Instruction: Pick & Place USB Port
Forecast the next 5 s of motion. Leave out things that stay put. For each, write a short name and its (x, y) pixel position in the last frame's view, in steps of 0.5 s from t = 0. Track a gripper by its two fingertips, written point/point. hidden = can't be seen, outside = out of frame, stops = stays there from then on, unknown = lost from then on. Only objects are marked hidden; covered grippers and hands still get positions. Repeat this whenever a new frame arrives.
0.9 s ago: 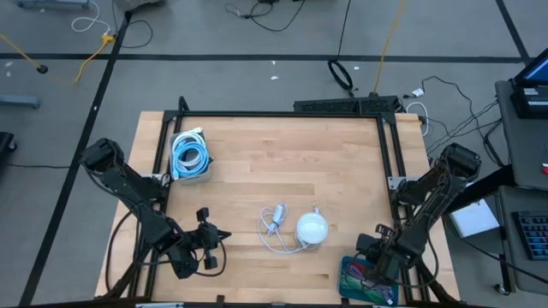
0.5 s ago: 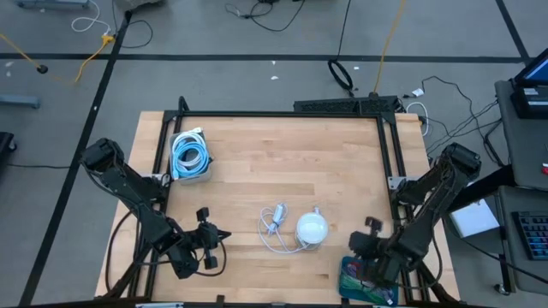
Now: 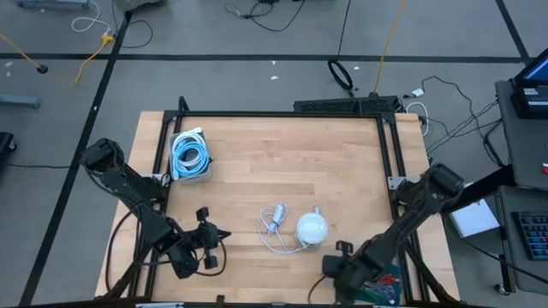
robot's left gripper: (231, 234)/(231, 234) (231, 233)/(231, 233) (239, 178)/(239, 178) (231, 161)/(231, 161) (217, 165)/(217, 165) (221, 164)/(221, 164) (240, 164)/(240, 164) (196, 163)/(196, 163) (202, 184)/(202, 184) (204, 177)/(204, 177) (205, 176)/(206, 176)
robot's right gripper: (335, 280)/(335, 280) (342, 287)/(342, 287) (304, 270)/(304, 270) (298, 239)/(298, 239) (291, 239)/(291, 239) (290, 244)/(290, 244) (291, 245)/(291, 245) (312, 238)/(312, 238) (340, 225)/(340, 225) (345, 224)/(345, 224) (344, 221)/(344, 221)

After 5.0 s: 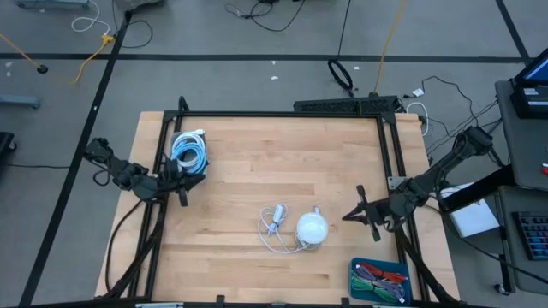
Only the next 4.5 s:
robot's right gripper: (343, 220)/(343, 220) (342, 208)/(342, 208) (339, 193)/(339, 193) (339, 177)/(339, 177) stops

